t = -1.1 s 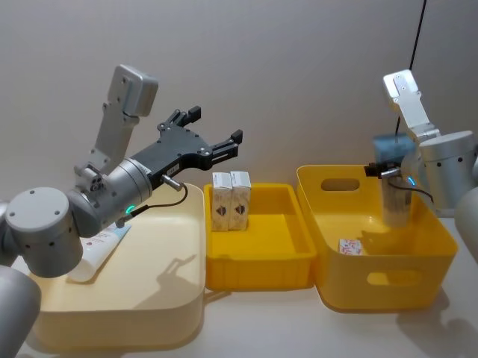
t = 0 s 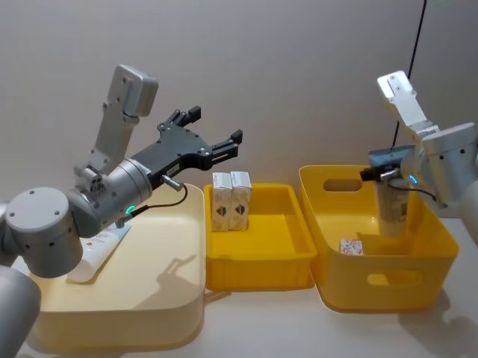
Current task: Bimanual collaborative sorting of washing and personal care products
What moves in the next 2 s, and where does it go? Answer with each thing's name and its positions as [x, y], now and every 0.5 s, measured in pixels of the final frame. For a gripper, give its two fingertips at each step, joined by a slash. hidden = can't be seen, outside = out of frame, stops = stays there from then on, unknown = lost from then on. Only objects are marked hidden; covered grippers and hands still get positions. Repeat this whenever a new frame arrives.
white tube with blue end: [392, 191] [380, 198] [382, 201] [384, 201] [386, 201]
right gripper: [361, 176]/[370, 169] [354, 183]/[363, 175] [358, 188]/[366, 178] [362, 190]/[370, 180] [364, 191]/[372, 181]

